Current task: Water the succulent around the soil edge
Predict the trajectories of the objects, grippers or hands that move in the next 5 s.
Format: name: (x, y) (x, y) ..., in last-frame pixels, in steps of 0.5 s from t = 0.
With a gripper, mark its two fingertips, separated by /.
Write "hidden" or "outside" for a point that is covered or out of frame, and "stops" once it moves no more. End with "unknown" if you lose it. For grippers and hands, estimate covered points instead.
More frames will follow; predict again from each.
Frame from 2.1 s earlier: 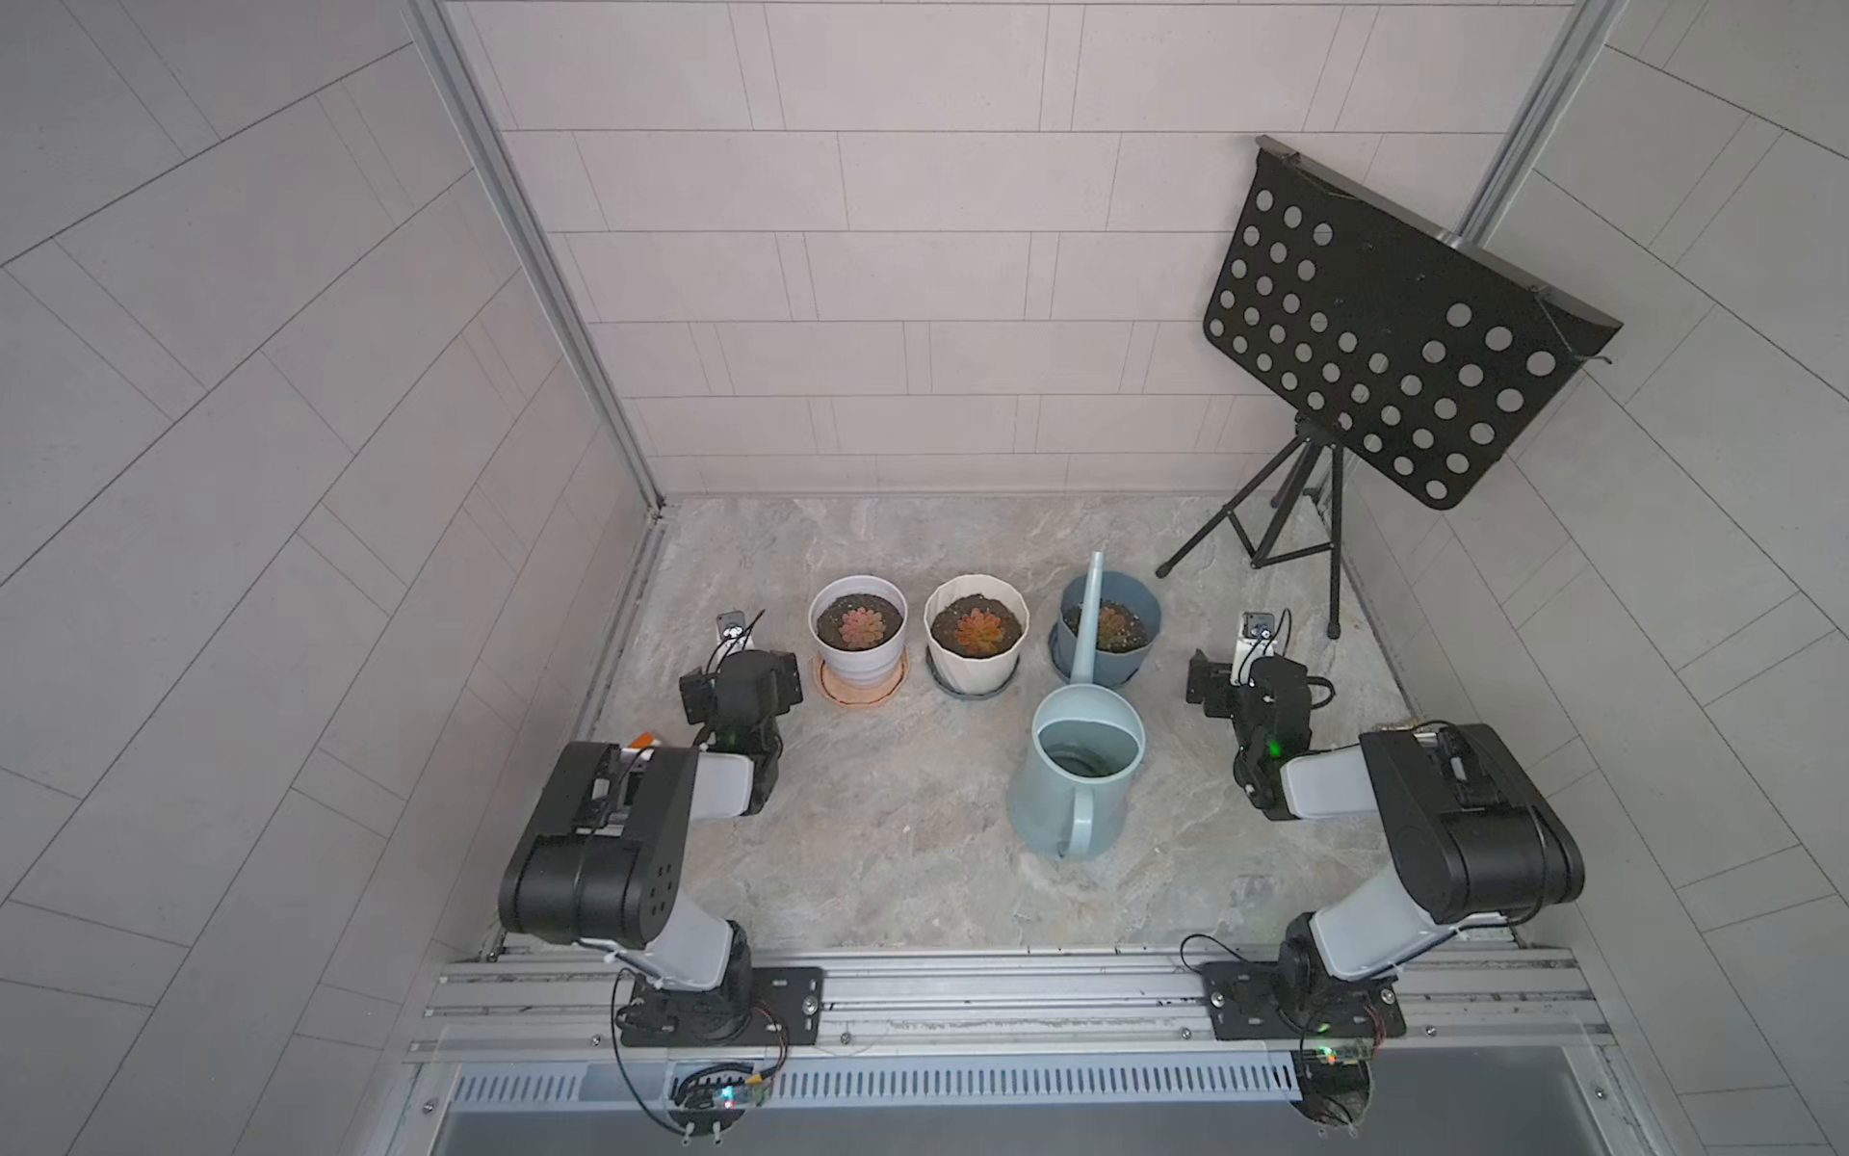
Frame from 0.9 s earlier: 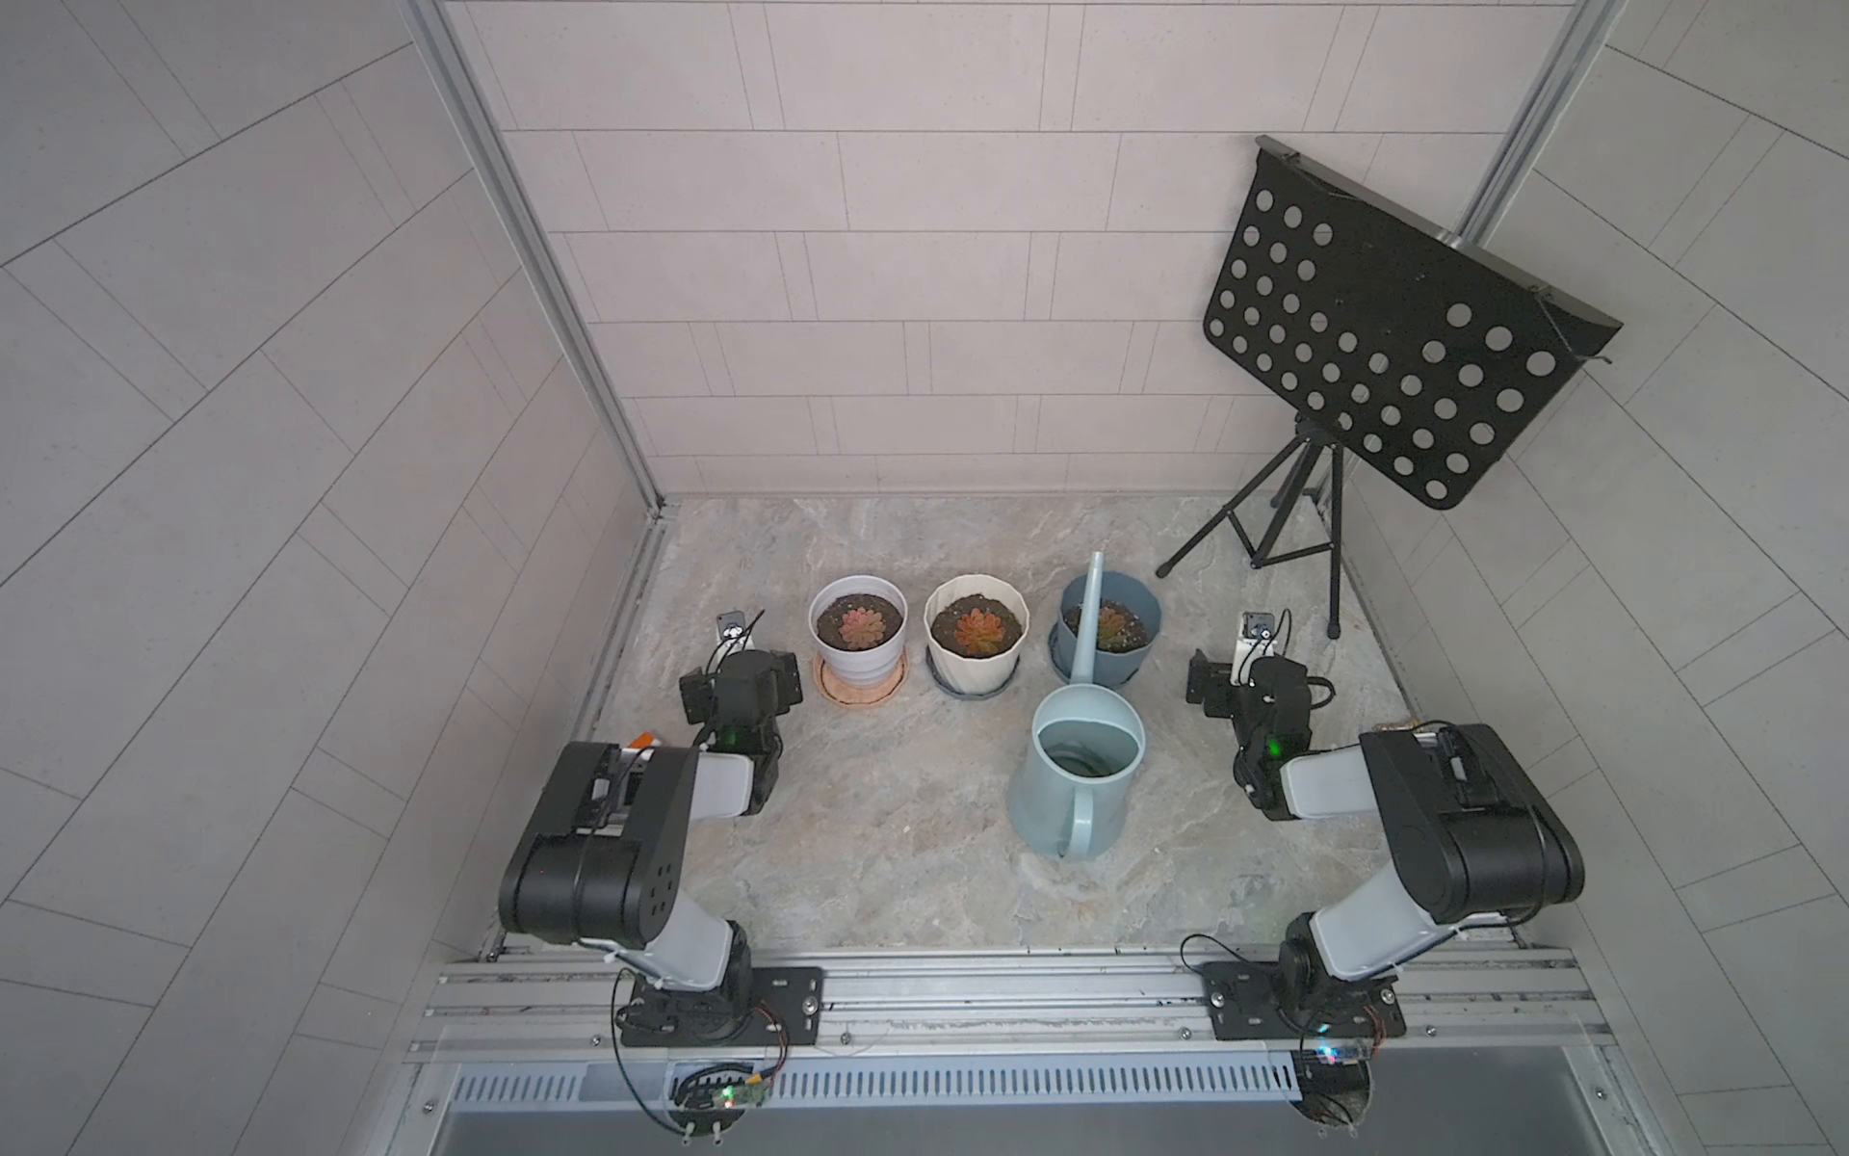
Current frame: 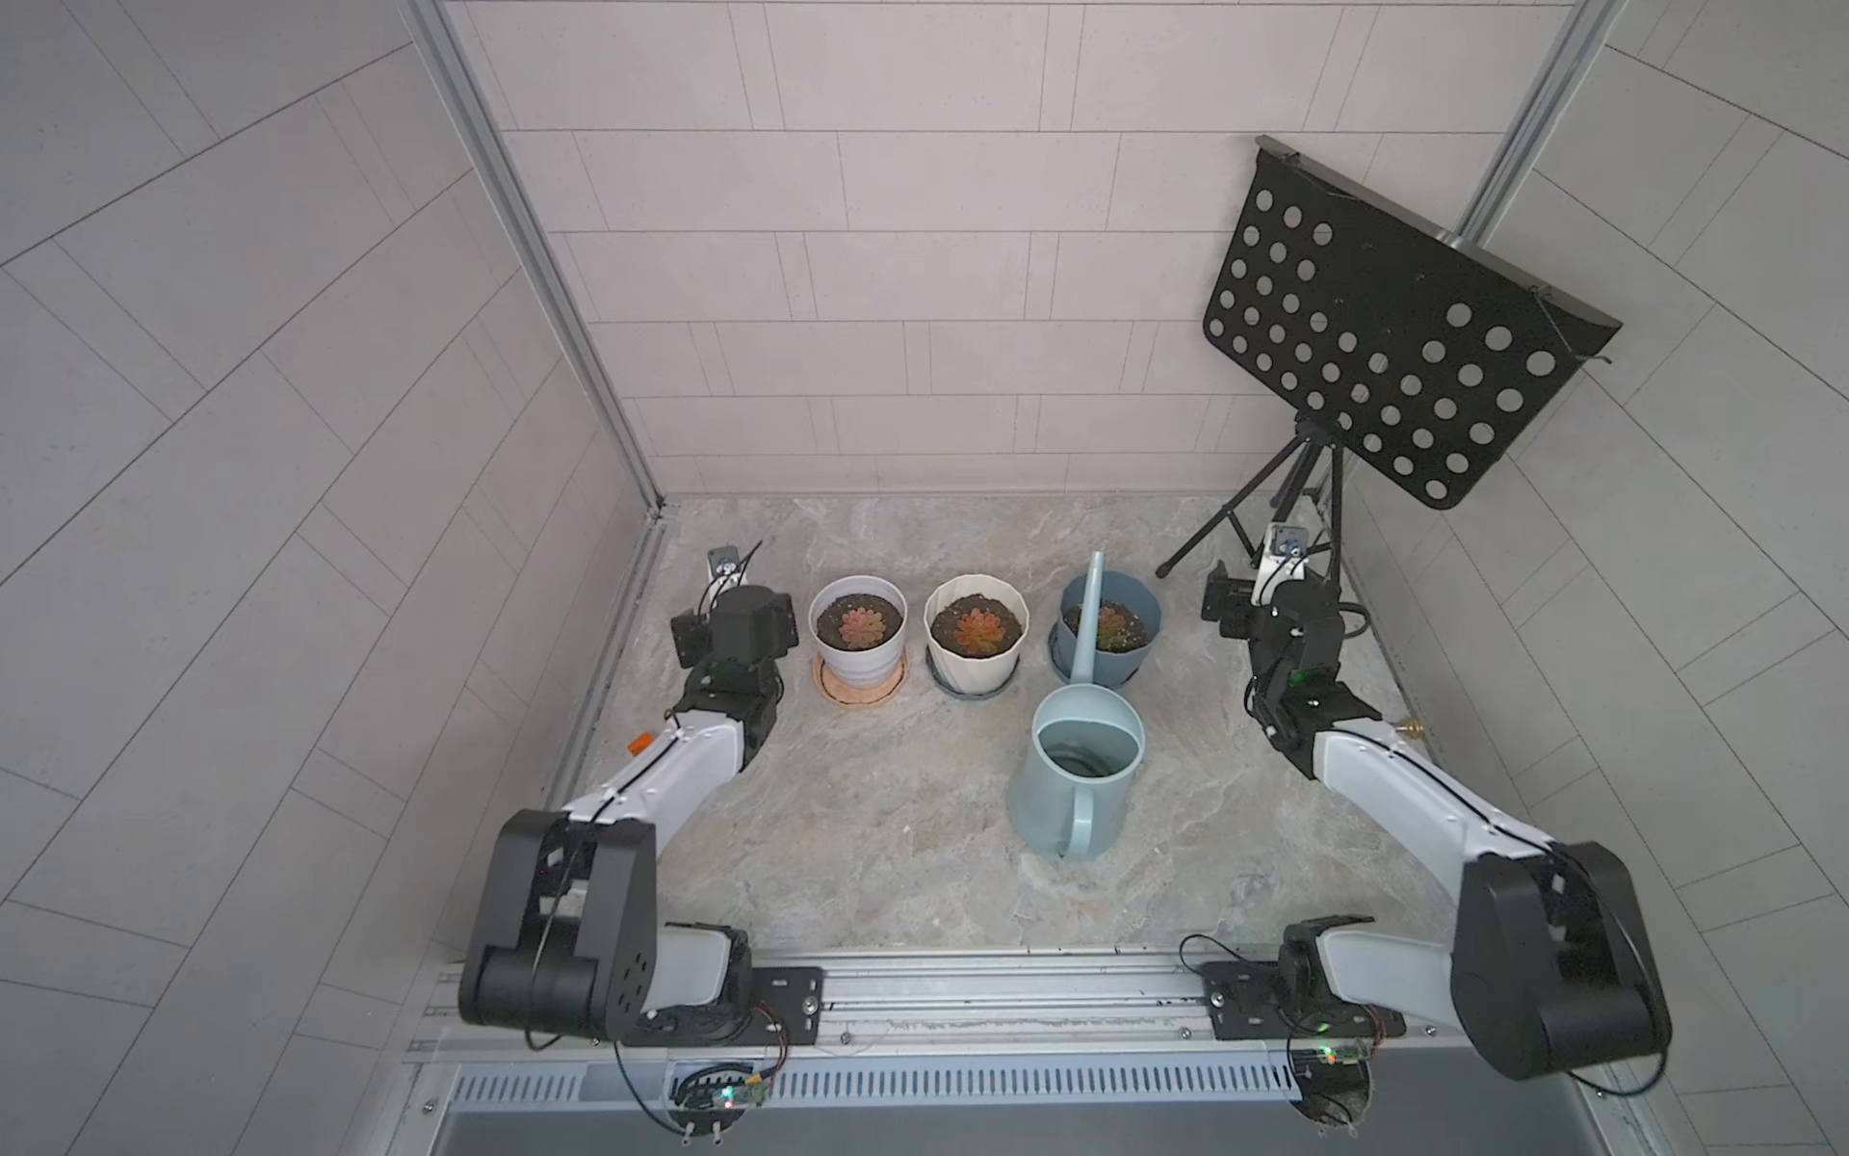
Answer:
light blue watering can: (1078, 757) (1078, 757) (1078, 757) (1078, 757) (1078, 757) (1078, 757) (1079, 757) (1077, 759) (1119, 718) (1192, 647) (1260, 624)
left gripper: (676, 621)/(786, 601) (662, 607)/(795, 582) (608, 684)/(757, 645) (606, 706)/(758, 666) (614, 708)/(764, 671) (620, 708)/(769, 674) (626, 708)/(771, 676) (627, 708)/(771, 676) (629, 701)/(771, 669) (633, 689)/(771, 657) (638, 676)/(774, 644)
right gripper: (1213, 572)/(1317, 581) (1187, 607)/(1298, 603) (1111, 775)/(1217, 748) (1019, 890)/(1151, 866) (1042, 840)/(1193, 859) (1019, 831)/(1156, 848) (1055, 822)/(1121, 829) (1079, 826)/(1103, 825) (1136, 781)/(1158, 776) (1224, 701)/(1245, 692) (1297, 676)/(1317, 665)

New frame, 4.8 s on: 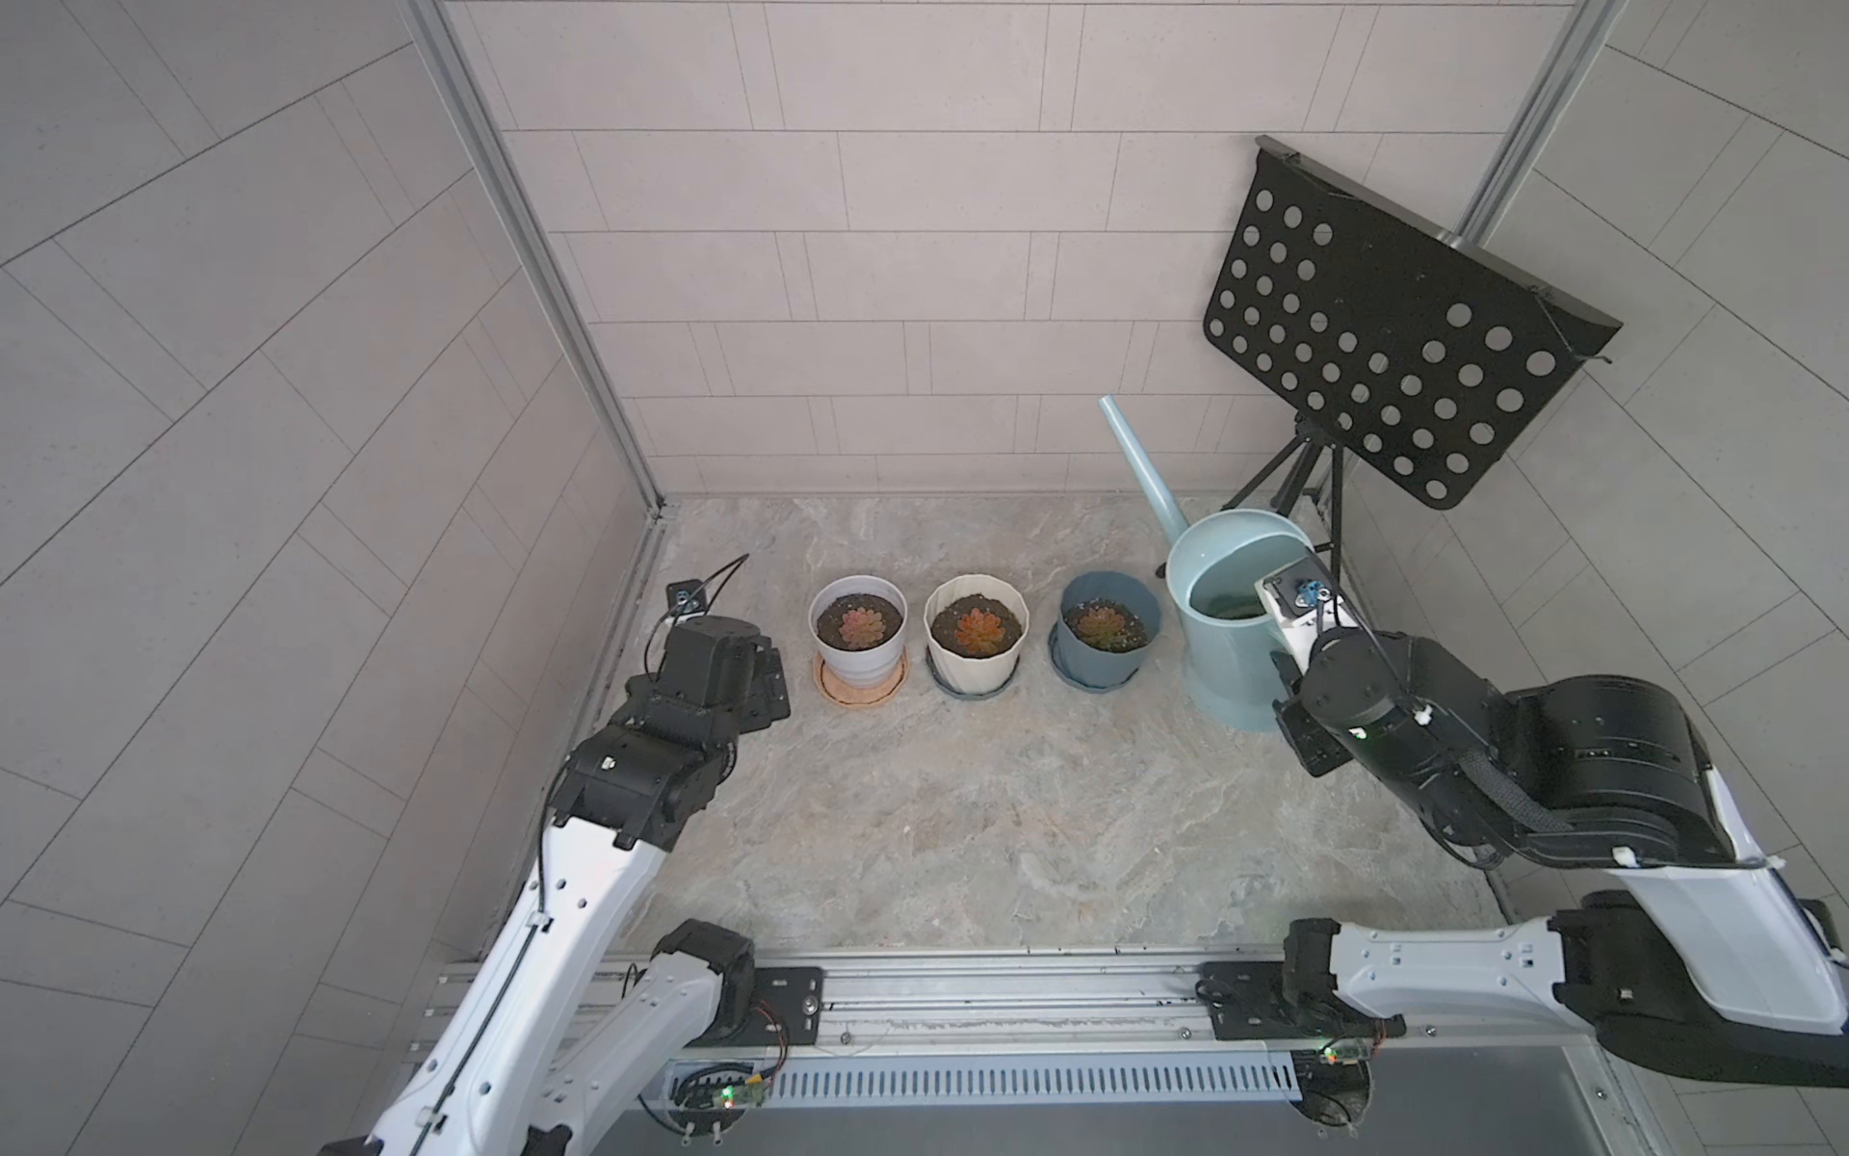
light blue watering can: (1236, 604) (1285, 634) (1326, 650) (1349, 681) (1366, 699) (1368, 706) (1375, 706) (1380, 710) (1372, 679) (1363, 677) (1353, 677)
right gripper: (1277, 653)/(1297, 642) (1317, 689)/(1337, 677) (1351, 710)/(1369, 698) (1356, 739)/(1373, 730) (1360, 755)/(1377, 749) (1357, 759)/(1374, 753) (1357, 758)/(1375, 752) (1356, 755)/(1373, 749) (1357, 727)/(1375, 721) (1346, 726)/(1364, 720) (1333, 724)/(1350, 718)

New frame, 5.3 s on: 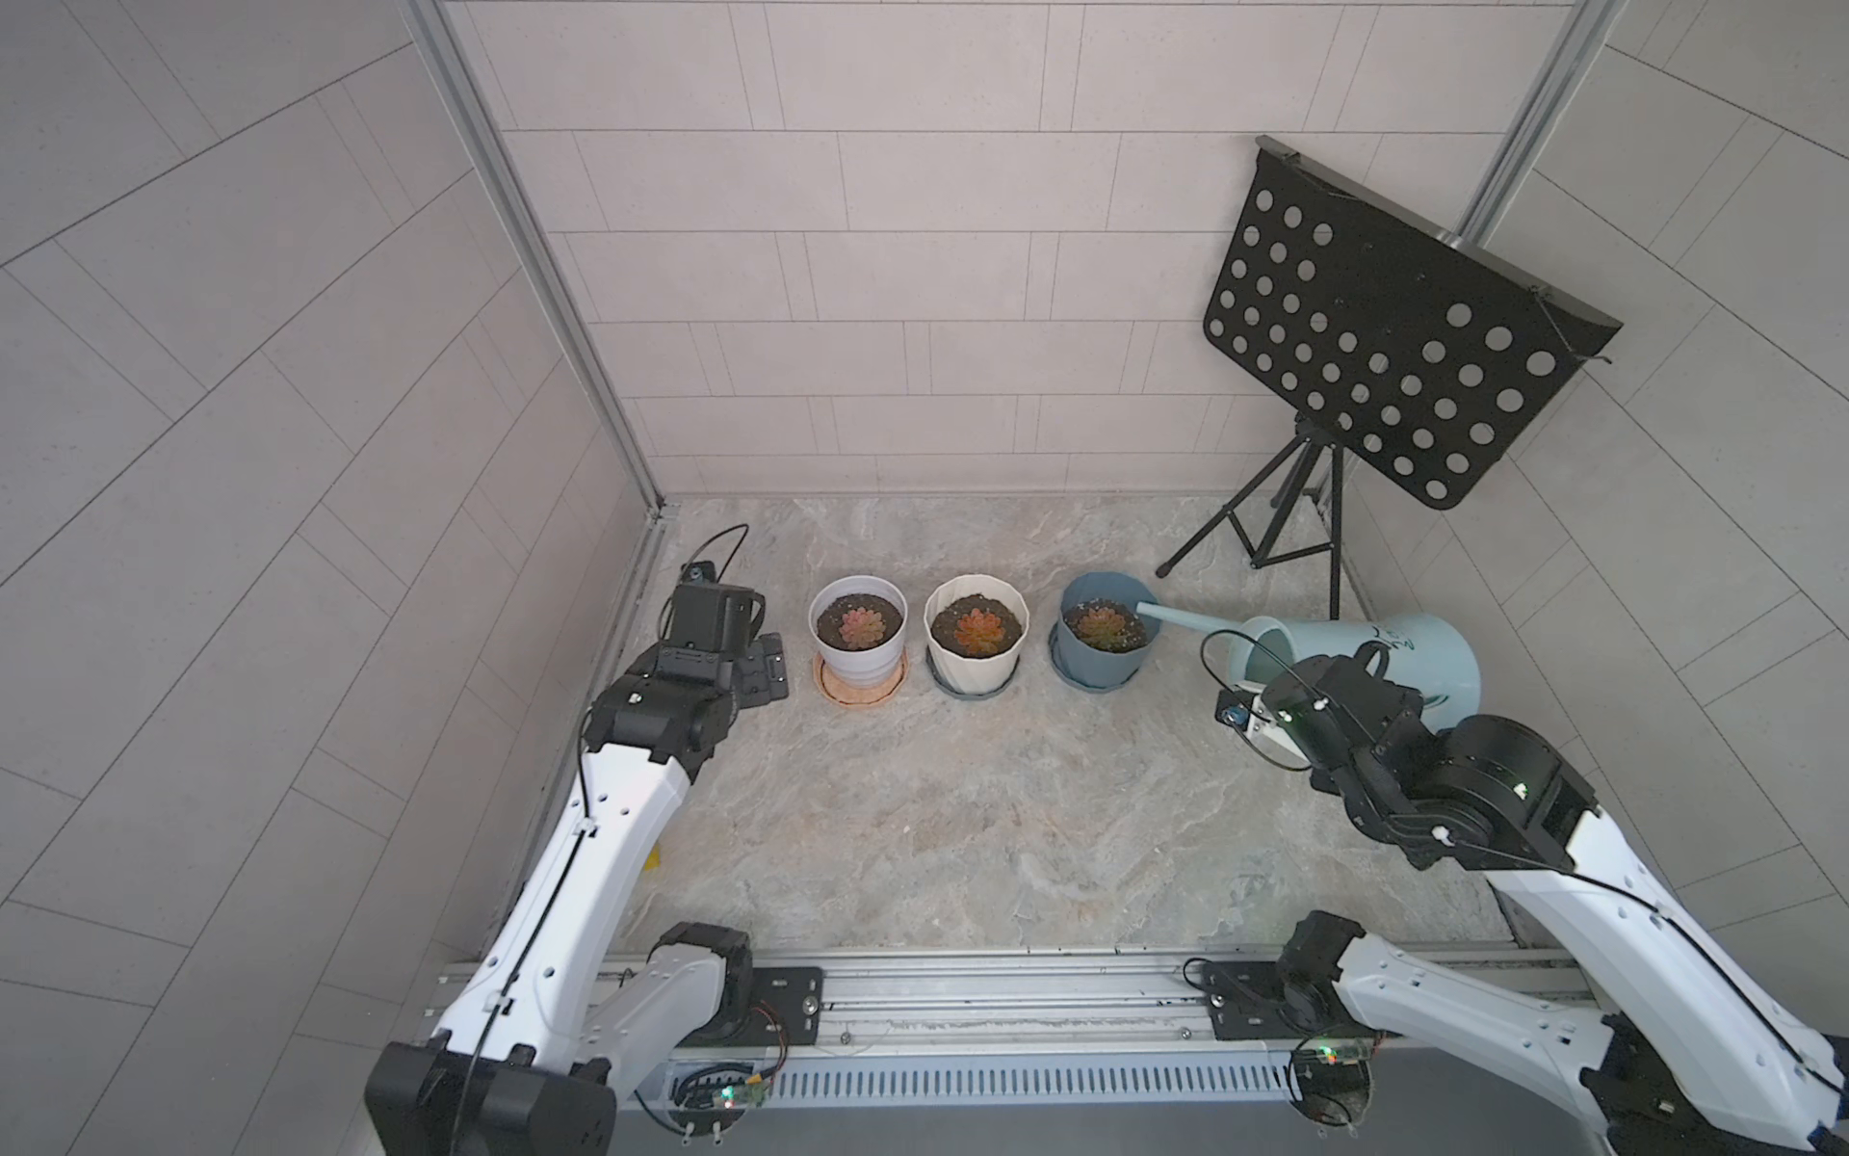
light blue watering can: (1346, 670) (1337, 658) (1323, 646) (1309, 633) (1293, 627) (1279, 627) (1270, 630) (1273, 638) (1273, 648) (1279, 659) (1292, 668)
right gripper: (1326, 714)/(1343, 708) (1314, 702)/(1331, 696) (1300, 689)/(1317, 683) (1286, 676)/(1303, 670) (1271, 668)/(1288, 662) (1260, 668)/(1277, 662) (1253, 671)/(1270, 665) (1258, 678)/(1275, 673) (1260, 688)/(1277, 682) (1268, 700)/(1285, 695) (1282, 712)/(1299, 706)

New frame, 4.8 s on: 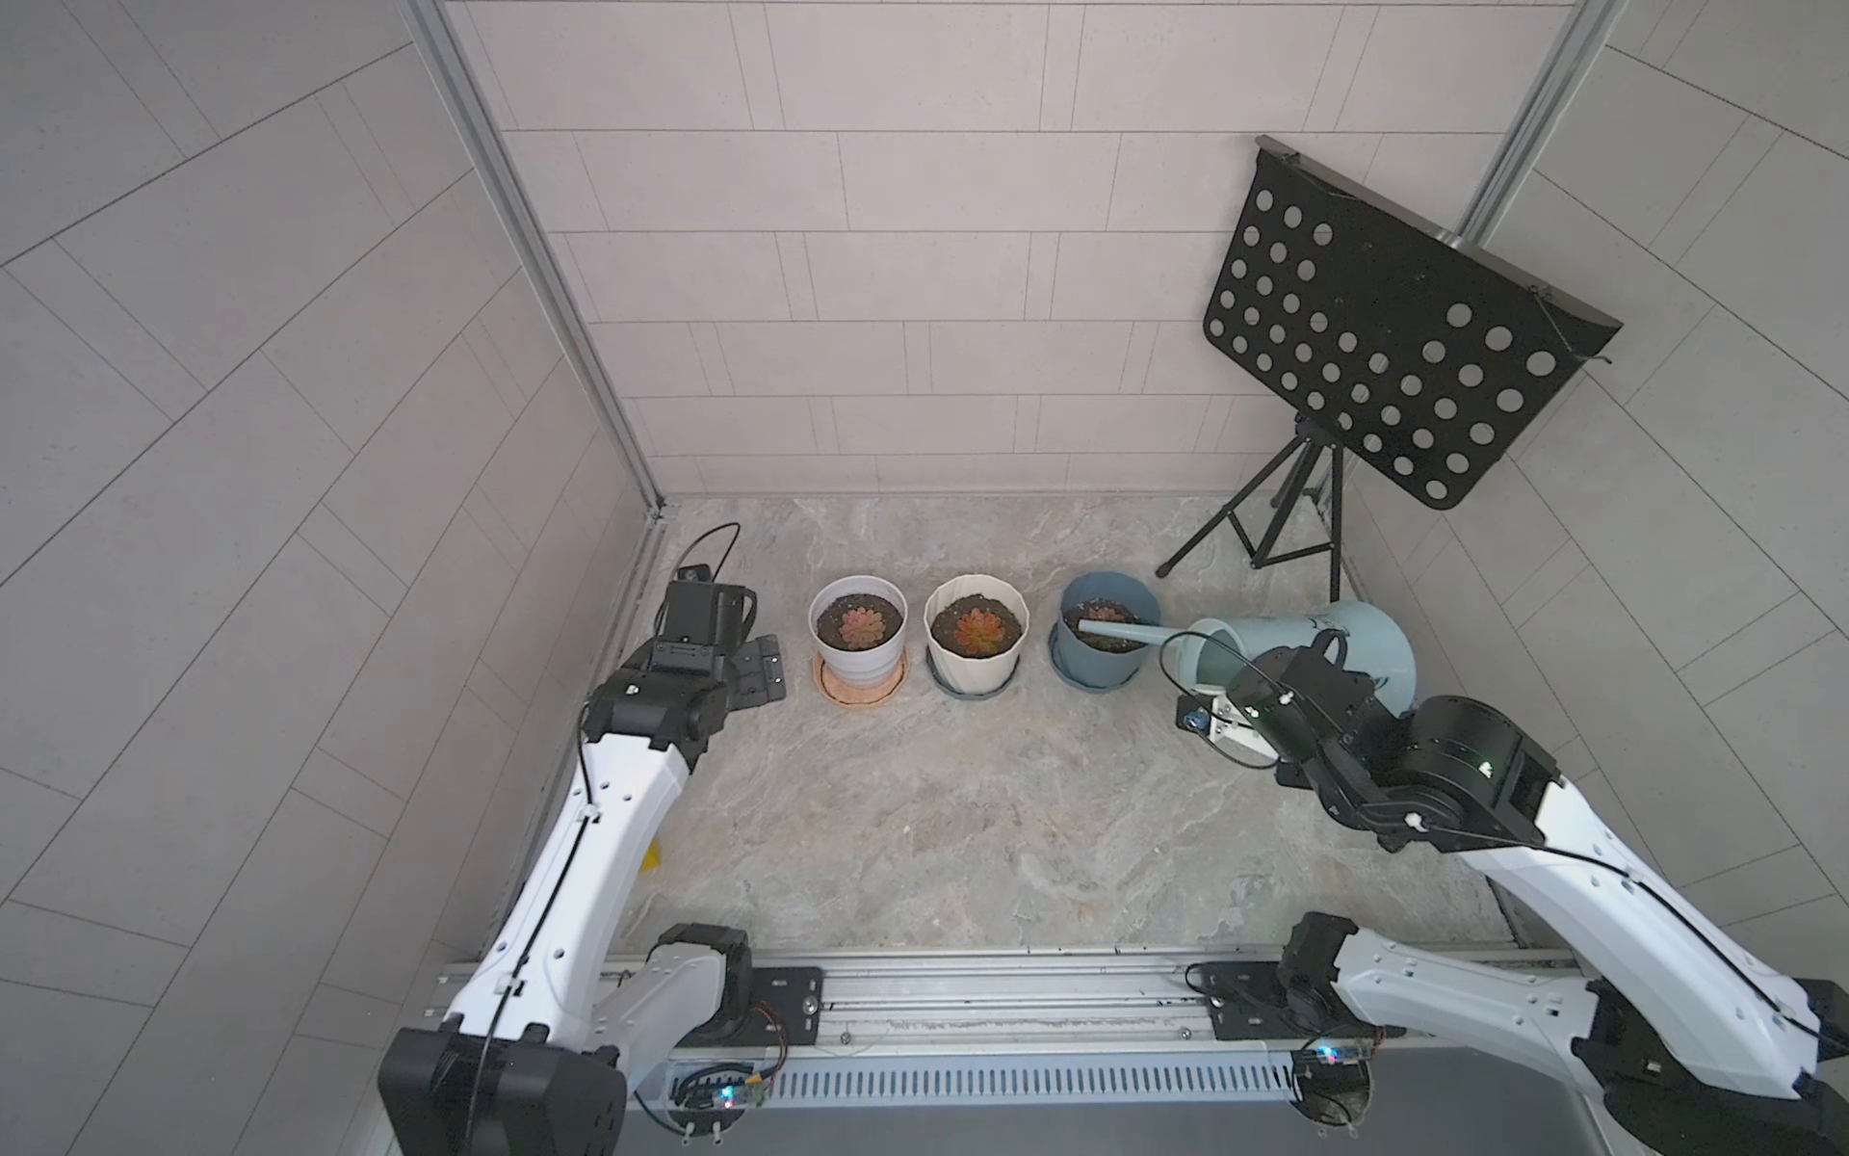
light blue watering can: (1289, 665) (1297, 673) (1314, 682) (1334, 691) (1358, 695) (1367, 689) (1367, 679) (1351, 664) (1295, 655) (1242, 631) (1222, 619)
right gripper: (1277, 708)/(1294, 702) (1289, 717)/(1306, 711) (1306, 728)/(1323, 722) (1324, 738)/(1341, 732) (1345, 744)/(1363, 739) (1351, 741)/(1368, 735) (1347, 728)/(1365, 722) (1332, 707)/(1349, 701) (1306, 697)/(1323, 691) (1247, 681)/(1264, 675) (1221, 674)/(1238, 668)

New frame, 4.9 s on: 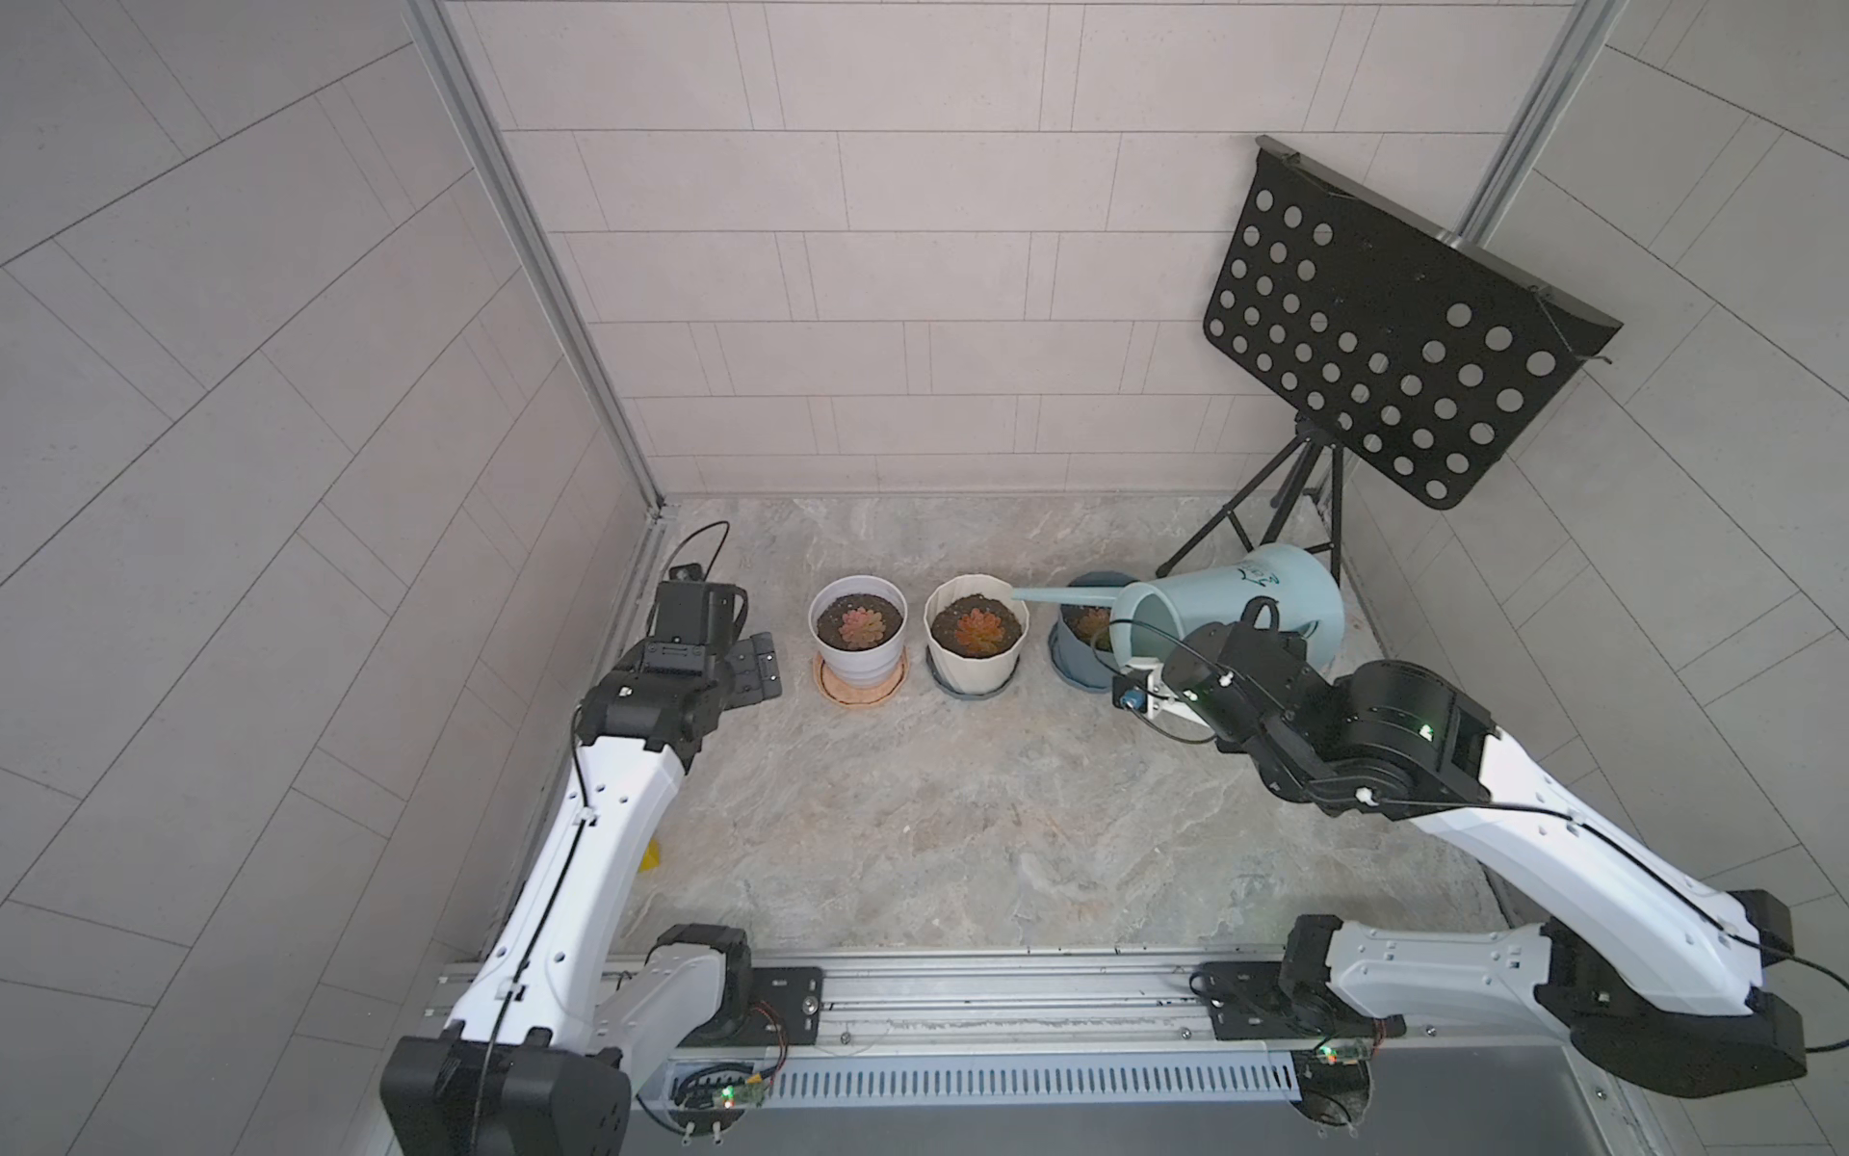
light blue watering can: (1222, 618) (1225, 621) (1213, 621) (1197, 614) (1186, 605) (1177, 597) (1163, 590) (1147, 584) (1138, 584) (1124, 590) (1116, 593)
right gripper: (1222, 673)/(1239, 668) (1213, 676)/(1231, 670) (1202, 676)/(1219, 670) (1182, 667)/(1200, 662) (1172, 655)/(1189, 649) (1163, 646)/(1180, 640) (1149, 637)/(1166, 631) (1133, 627)/(1150, 621) (1124, 630)/(1141, 624) (1112, 636)/(1130, 630) (1107, 642)/(1124, 636)

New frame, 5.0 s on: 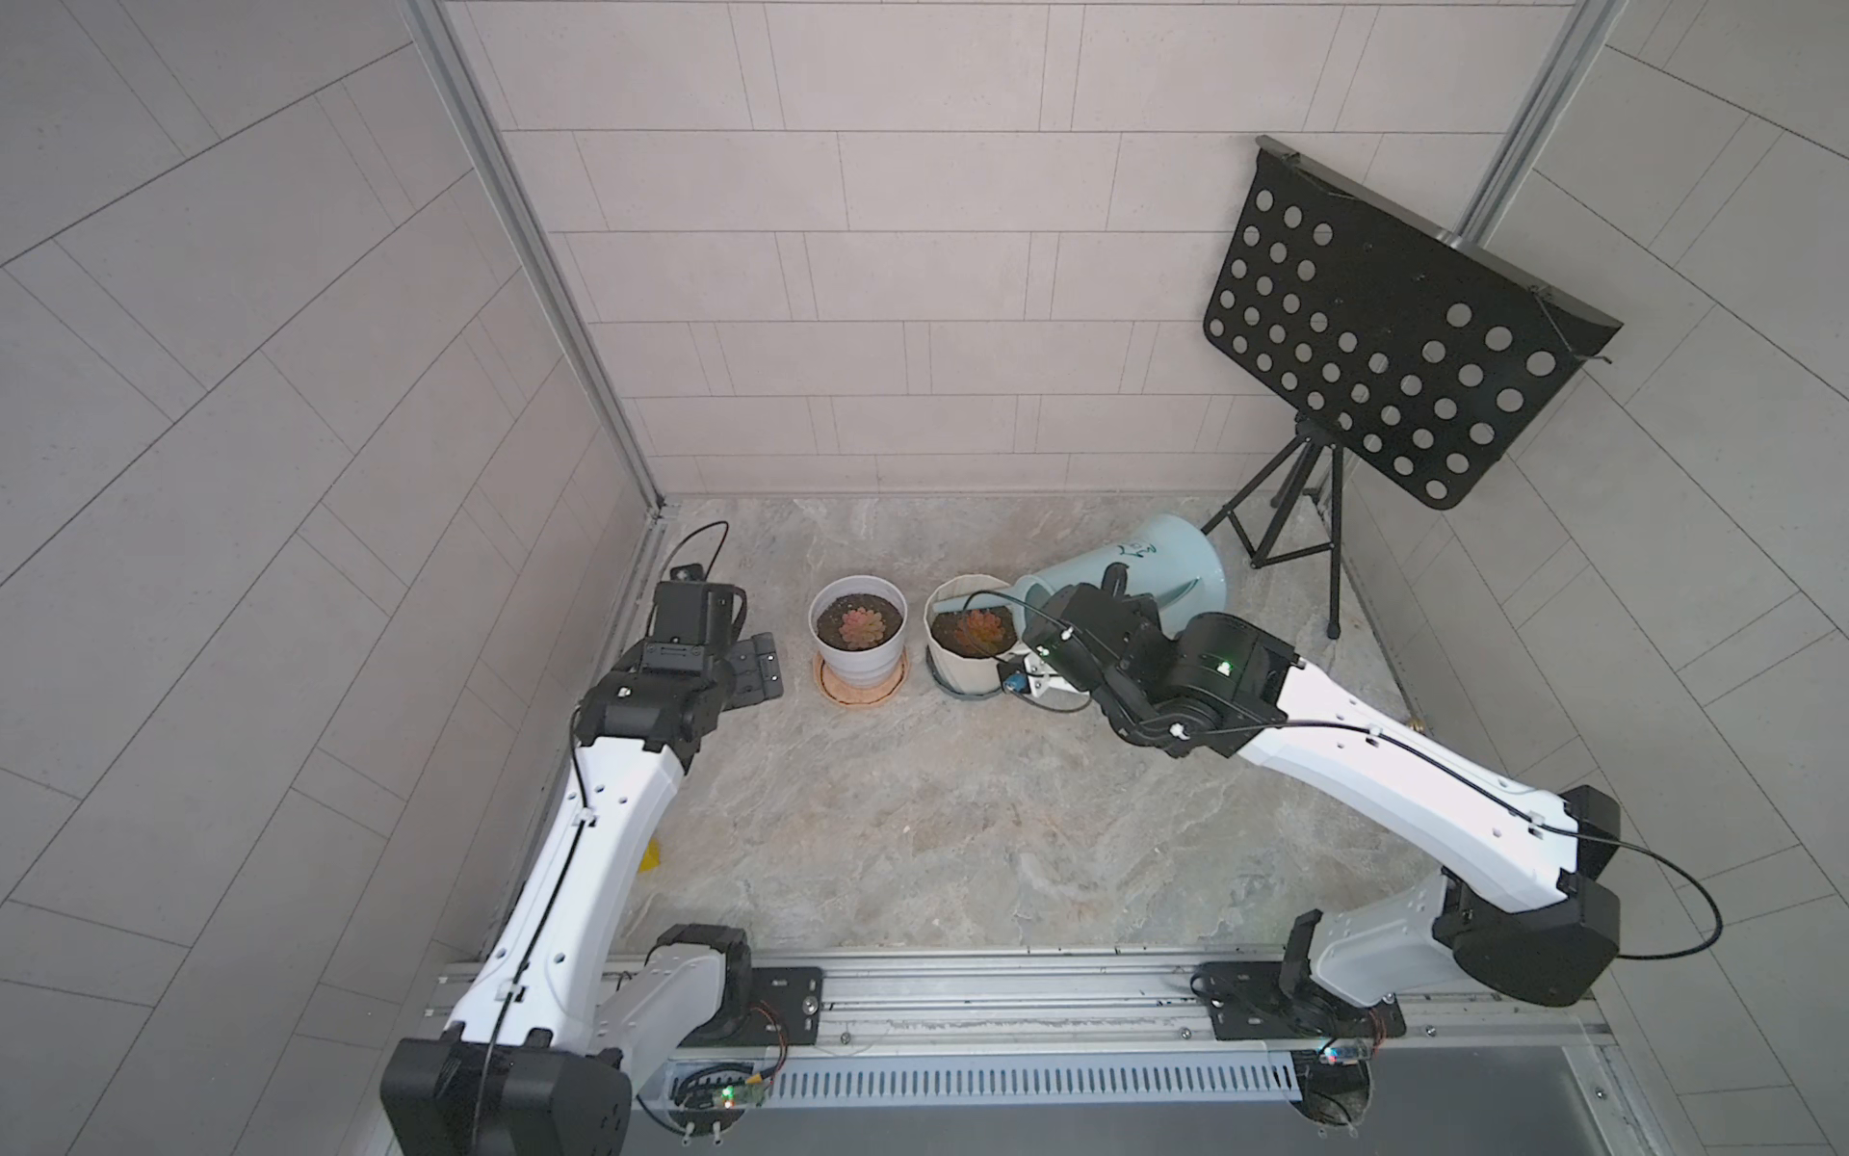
light blue watering can: (1115, 592) (1121, 595) (1130, 607) (1135, 616) (1155, 618) (1177, 621) (1197, 617) (1213, 611) (1216, 603) (1205, 594) (1186, 590)
right gripper: (1106, 642)/(1124, 636) (1115, 650)/(1133, 644) (1124, 665)/(1141, 659) (1133, 676)/(1150, 670) (1154, 683)/(1172, 677) (1174, 687)/(1191, 682) (1194, 685)/(1211, 680) (1206, 678)/(1223, 672) (1208, 667)/(1225, 661) (1196, 653)/(1213, 647) (1177, 643)/(1194, 638)

